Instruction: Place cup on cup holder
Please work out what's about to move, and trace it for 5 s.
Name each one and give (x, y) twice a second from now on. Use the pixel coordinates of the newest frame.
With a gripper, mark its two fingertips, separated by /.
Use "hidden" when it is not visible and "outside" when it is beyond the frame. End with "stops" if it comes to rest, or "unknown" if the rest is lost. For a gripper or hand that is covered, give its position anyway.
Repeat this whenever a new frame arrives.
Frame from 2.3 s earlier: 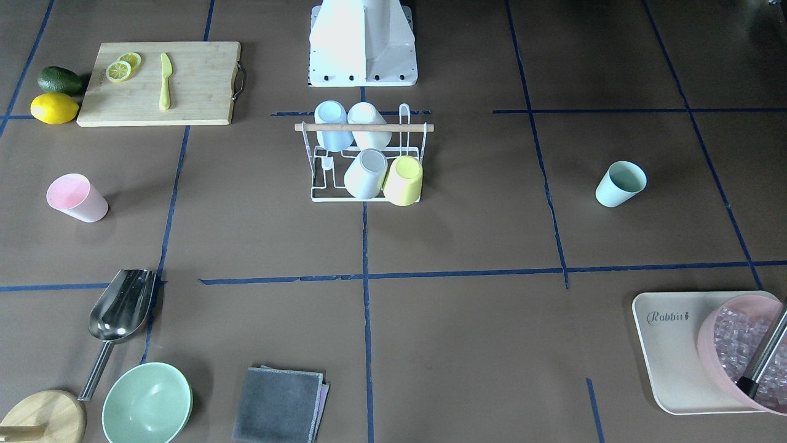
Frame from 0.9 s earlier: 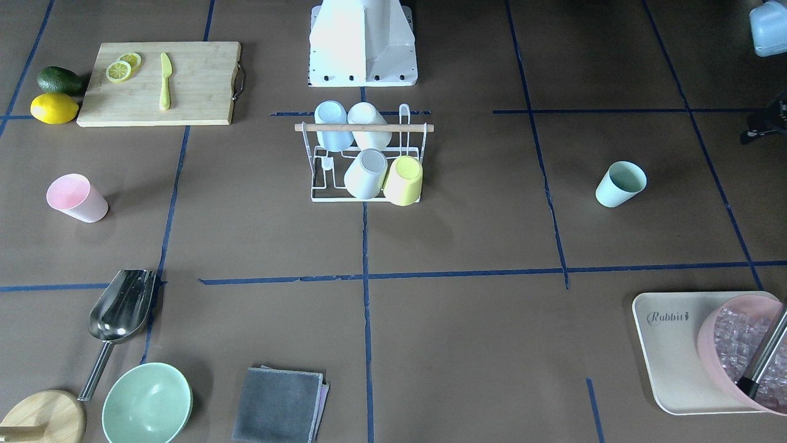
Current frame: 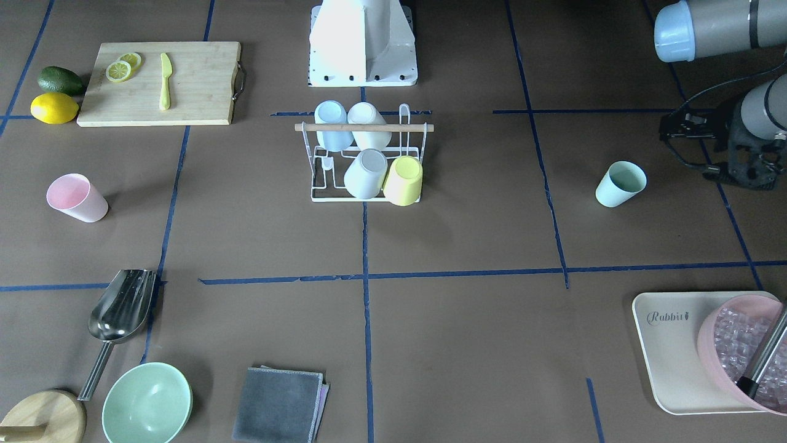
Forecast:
pink cup: (77, 198) (77, 198) (77, 198) (77, 198) (77, 198) hidden hidden hidden (26, 213) (29, 211) (47, 225)
robot's left gripper: (714, 147)/(664, 137) (685, 161)/(637, 152) (660, 189)/(613, 181) (643, 196)/(598, 188) (636, 202)/(594, 194) (634, 201)/(593, 193) (635, 198)/(594, 191) (640, 192)/(599, 186) (638, 189)/(597, 184) (628, 186)/(597, 182) (625, 182)/(595, 176)
robot's right gripper: outside (19, 230)/outside (66, 227)/(20, 227) (94, 218)/(50, 220) (104, 211)/(60, 214) (112, 206)/(69, 209) (102, 204)/(66, 208) (87, 209)/(55, 212) (60, 219)/(24, 224) (58, 218)/(19, 227) (77, 233)/(38, 247)

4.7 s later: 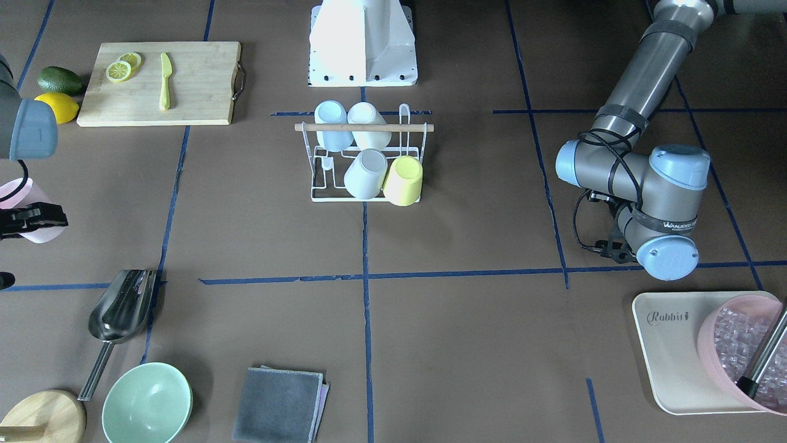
pink cup: (31, 210) (57, 233) (84, 252) (93, 254) (103, 257) (120, 254) (174, 226) (222, 203) (264, 184) (305, 164) (331, 158)
mint green cup: hidden hidden (583, 162) (559, 153) (536, 143) (507, 131) (456, 105) (425, 89) (415, 85) (406, 81) (403, 86)
robot's left gripper: (626, 184)/(597, 180) (619, 182)/(589, 174) (596, 173)/(567, 155) (577, 173)/(550, 148) (560, 179)/(533, 148) (508, 165)/(484, 131) (446, 140)/(429, 110) (409, 96)/(395, 68) (393, 78)/(377, 51) (395, 92)/(377, 66) (399, 107)/(381, 82)
robot's right gripper: (62, 221)/(23, 231) (86, 239)/(47, 255) (115, 246)/(80, 272) (130, 246)/(99, 280) (138, 245)/(110, 285) (146, 250)/(114, 291) (195, 227)/(163, 268) (255, 175)/(229, 218) (304, 126)/(285, 169) (334, 130)/(321, 165) (357, 146)/(346, 178)

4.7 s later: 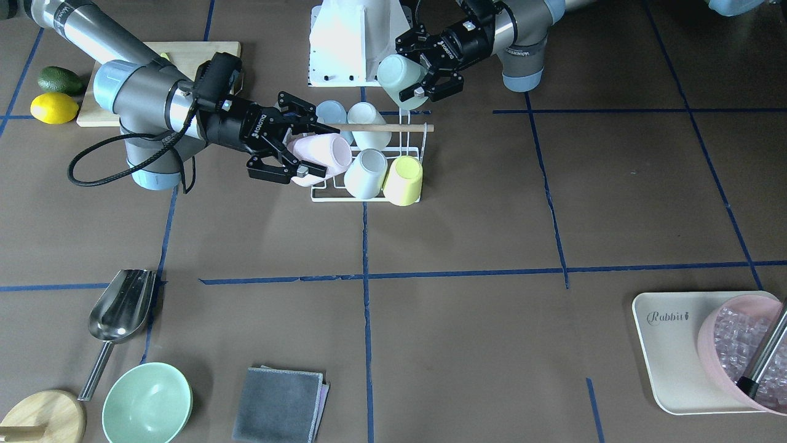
pink cup: (320, 158) (338, 158) (349, 158) (346, 154) (342, 150) (334, 159) (328, 165) stops
mint green cup: (402, 80) (404, 89) (404, 99) (404, 111) (403, 122) stops
robot's left gripper: (397, 98)/(379, 72) (400, 111)/(382, 86) (398, 115)/(381, 90) (397, 119)/(380, 94) (406, 118)/(381, 85) (410, 107)/(384, 72) (446, 124)/(409, 91) (479, 156)/(434, 127) (537, 176)/(487, 146) (625, 164)/(568, 139) (686, 150)/(629, 140)
robot's right gripper: (341, 136)/(329, 170) (366, 145)/(356, 177) (369, 142)/(360, 173) (364, 140)/(355, 171) (357, 133)/(349, 163) (346, 129)/(333, 170) (340, 135)/(324, 178) (329, 165)/(304, 211) (323, 202)/(289, 247) (273, 239)/(226, 276) (222, 251)/(169, 280)

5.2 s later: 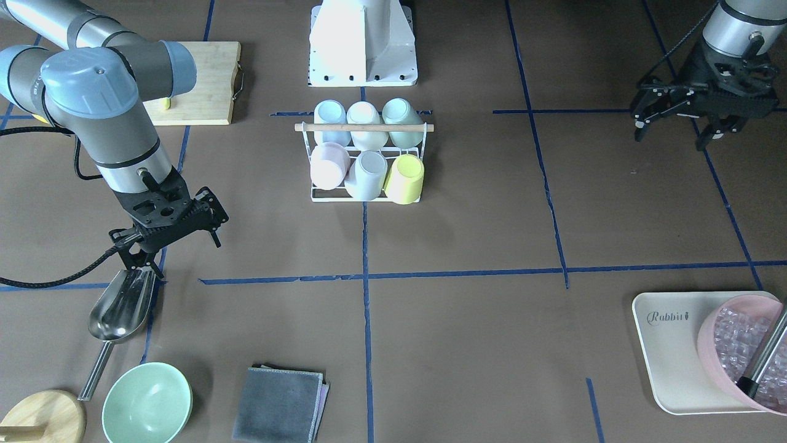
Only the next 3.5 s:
robot's left gripper: (710, 145)/(655, 140) (773, 146)/(721, 144) outside outside outside stops
robot's right gripper: (211, 239)/(159, 267) (138, 234)/(83, 257) (27, 219)/outside outside outside outside outside outside

